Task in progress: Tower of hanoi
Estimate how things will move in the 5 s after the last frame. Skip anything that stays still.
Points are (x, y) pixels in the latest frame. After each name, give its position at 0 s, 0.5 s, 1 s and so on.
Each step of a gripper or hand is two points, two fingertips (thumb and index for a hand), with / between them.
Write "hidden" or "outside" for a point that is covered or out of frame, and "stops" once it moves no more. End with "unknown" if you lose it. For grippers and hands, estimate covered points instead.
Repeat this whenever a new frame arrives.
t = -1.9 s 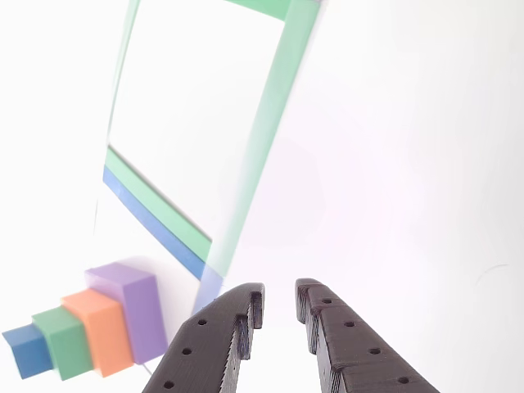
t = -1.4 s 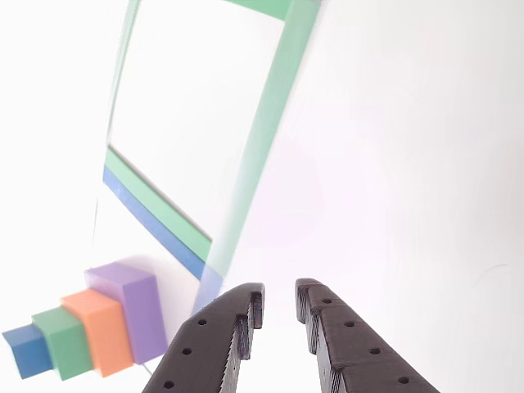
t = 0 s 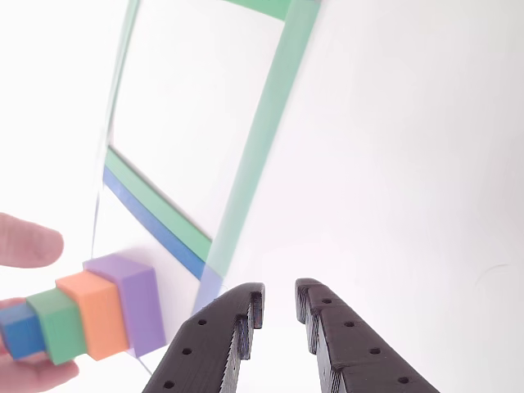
human hand: (59, 245)/(75, 369) (36, 273)/(54, 373) (43, 279)/(59, 369) (70, 270)/(83, 362) (85, 264)/(97, 359) (112, 255)/(124, 355) (104, 42)/(89, 59) outside outside outside outside

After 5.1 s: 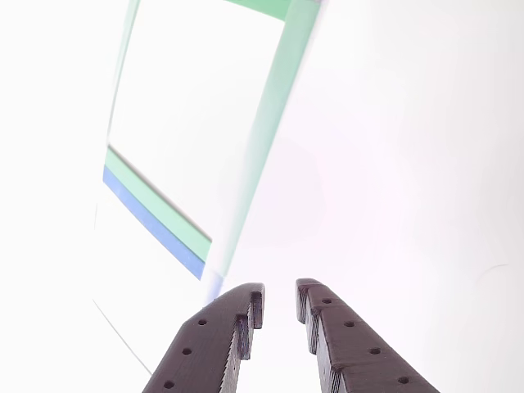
black robot gripper: (258, 285)/(302, 281) (258, 285)/(302, 281) (258, 285)/(302, 281) (258, 285)/(302, 281) (258, 285)/(302, 281) (258, 285)/(302, 281) (258, 285)/(302, 281) (258, 285)/(302, 281) (253, 285)/(302, 281) (248, 284)/(302, 281) (245, 284)/(302, 281)

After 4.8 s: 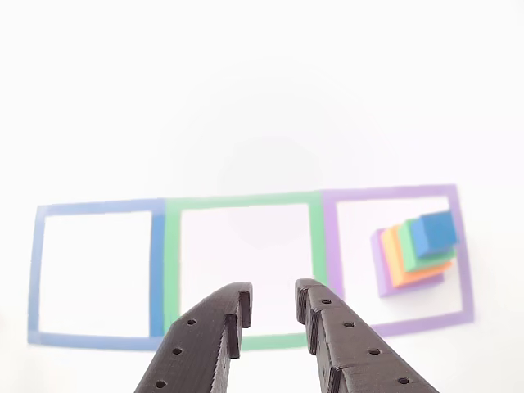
small blue cube: (434, 234) (264, 150) (208, 183) (180, 245) (156, 296) (158, 303) (186, 318) (195, 332) (217, 325) (238, 317) (253, 311)
green block: (426, 243) (267, 166) (216, 203) (192, 269) (172, 324) (175, 336) (201, 354) (211, 369) (228, 362) (246, 355) (259, 350)
orange block: (416, 252) (268, 181) (221, 222) (200, 291) (183, 349) (186, 363) (211, 380) (218, 390) (233, 386) (247, 383) (259, 381)
large purple block: (407, 260) (268, 192) (226, 236) (207, 308) (192, 369) (195, 382) (216, 391) (222, 391) (235, 391) (248, 391) (260, 391)
black robot gripper: (246, 284)/(302, 281) (244, 283)/(302, 281) (182, 288)/(302, 281) (107, 293)/(302, 281) (46, 297)/(302, 281) (46, 297)/(302, 281) (46, 297)/(302, 281) (53, 296)/(302, 281) (77, 291)/(302, 281) (102, 287)/(302, 281) (149, 283)/(302, 281)

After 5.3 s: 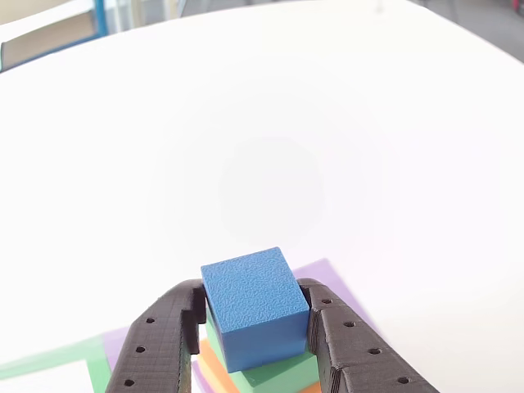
green block: (264, 349) (281, 356) (315, 349) (353, 293) (405, 226) (463, 206) (522, 196) hidden hidden hidden hidden
orange block: (264, 381) (278, 384) (310, 370) (350, 309) (396, 236) (451, 219) (518, 233) (522, 246) (522, 229) stops
large purple block: (265, 391) (277, 391) (308, 376) (347, 317) (390, 242) (439, 229) (504, 254) (518, 278) (521, 268) stops

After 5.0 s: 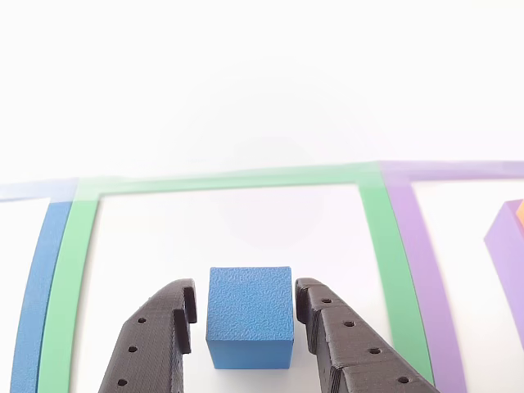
small blue cube: (250, 317) (260, 363) (153, 271) (107, 251) (50, 281) (14, 360) hidden hidden hidden hidden hidden
green block: hidden (522, 258) (377, 177) (235, 152) (163, 158) (134, 226) (146, 282) (159, 292) (178, 298) (191, 314) (213, 313)
orange block: (522, 228) (518, 296) (366, 199) (237, 167) (171, 173) (148, 245) (160, 307) (172, 324) (190, 334) (201, 351) (220, 350)
large purple block: (521, 269) (508, 319) (359, 214) (238, 178) (178, 183) (160, 262) (172, 330) (184, 351) (201, 362) (211, 378) (229, 377)
black robot gripper: (188, 281)/(302, 281) (192, 281)/(302, 281) (255, 285)/(302, 281) (255, 285)/(302, 281) (196, 281)/(302, 281) (103, 289)/(302, 281) (62, 293)/(302, 281) (56, 294)/(302, 281) (54, 295)/(302, 281) (54, 295)/(302, 281) (80, 290)/(302, 281)

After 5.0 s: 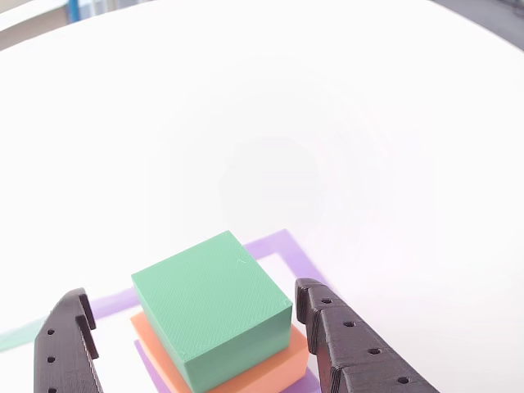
small blue cube: hidden hidden hidden hidden hidden hidden hidden (380, 282) (460, 337) (514, 386) hidden
green block: (213, 313) (224, 312) (239, 301) stops
orange block: (220, 350) (232, 350) (246, 348) (257, 338) (295, 293) (332, 249) (407, 240) (485, 266) hidden hidden hidden
large purple block: (229, 377) (238, 377) (251, 375) (262, 365) (296, 314) (331, 262) (400, 247) (474, 271) hidden hidden hidden
black robot gripper: (80, 290)/(302, 281) (129, 283)/(302, 281) (171, 281)/(303, 281) stops

